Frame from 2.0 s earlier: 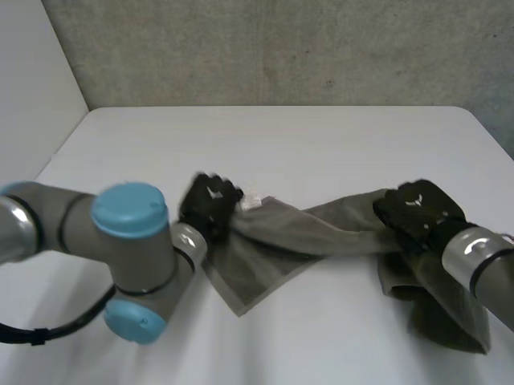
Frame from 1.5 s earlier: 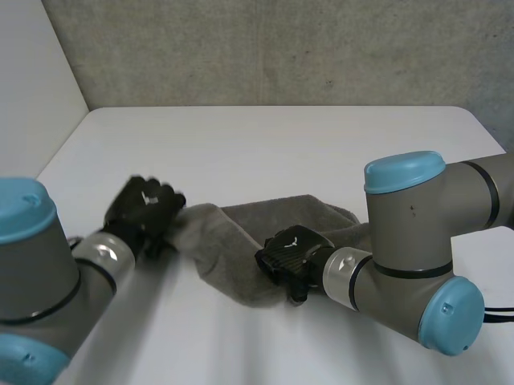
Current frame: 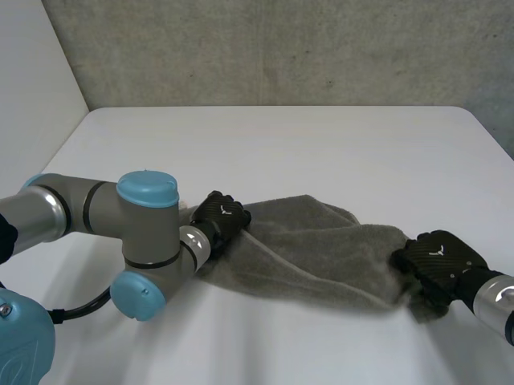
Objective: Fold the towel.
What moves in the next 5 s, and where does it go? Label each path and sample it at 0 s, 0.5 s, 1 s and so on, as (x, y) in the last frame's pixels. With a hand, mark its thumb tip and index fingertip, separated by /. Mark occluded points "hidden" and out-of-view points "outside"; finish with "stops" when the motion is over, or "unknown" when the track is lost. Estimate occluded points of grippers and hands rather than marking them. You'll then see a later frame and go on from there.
gray towel: (304, 252) (285, 233) (267, 214) (251, 200) (248, 202) (256, 188) (274, 160) (259, 122) (252, 145) (255, 181) (257, 182)
left hand: (227, 243)/(245, 226) (203, 236)/(219, 214) (179, 230)/(193, 201) (161, 222)/(175, 190) (173, 211)/(190, 185) (153, 173)/(168, 147) (118, 121)/(129, 89) (104, 57)/(110, 36) (127, 140)/(135, 116) (140, 216)/(150, 191) (142, 238)/(154, 209)
right hand: (430, 303)/(398, 266) (409, 273)/(381, 241) (389, 244)/(364, 215) (373, 221)/(351, 196) (377, 229)/(354, 204) (394, 194)/(372, 167) (441, 103)/(419, 75) (418, 52)/(404, 27) (382, 148)/(361, 120) (385, 227)/(364, 201) (412, 220)/(394, 193)

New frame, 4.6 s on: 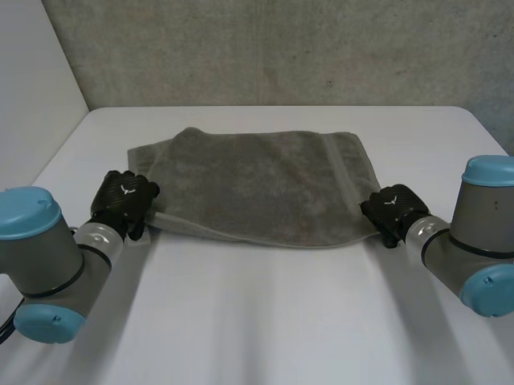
gray towel: (256, 188) (257, 183) (261, 177) (274, 150) (271, 201) (264, 103) (265, 172) (273, 213) (274, 200) stops
left hand: (141, 229)/(153, 205) (142, 239)/(154, 210) (125, 219)/(138, 187) (73, 135)/(85, 91) (119, 184)/(131, 154) (96, 74)/(100, 43) (113, 201)/(125, 169) (115, 227)/(131, 196) (133, 193)/(142, 166) (144, 194)/(153, 141) (141, 214)/(151, 144)
right hand: (387, 241)/(367, 216) (413, 220)/(395, 194) (429, 199)/(409, 171) (477, 118)/(453, 87) (438, 173)/(418, 151) (453, 64)/(441, 38) (437, 192)/(415, 164) (452, 218)/(429, 195) (415, 171)/(400, 146) (394, 174)/(378, 131) (402, 202)/(387, 165)

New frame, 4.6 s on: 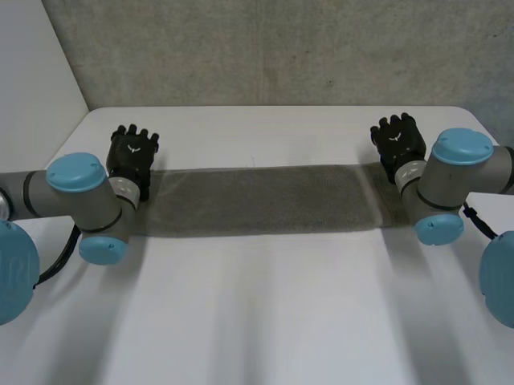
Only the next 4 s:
gray towel: (271, 200) (271, 200) (282, 203) (309, 209) (323, 214) (292, 213) (289, 213) (279, 213) (255, 210)
left hand: (145, 197)/(155, 136) (139, 219)/(150, 146) (136, 230)/(146, 150) (135, 226)/(145, 144) (137, 223)/(147, 140) (152, 229)/(165, 146) (172, 230)/(188, 146) (178, 231)/(193, 148) (153, 199)/(149, 108)
right hand: (392, 178)/(374, 130) (404, 208)/(390, 174) (418, 212)/(404, 186) (433, 177)/(418, 151) (403, 165)/(386, 139) (259, 227)/(245, 202) (370, 237)/(349, 186) (347, 209)/(328, 180) (239, 252)/(198, 205)

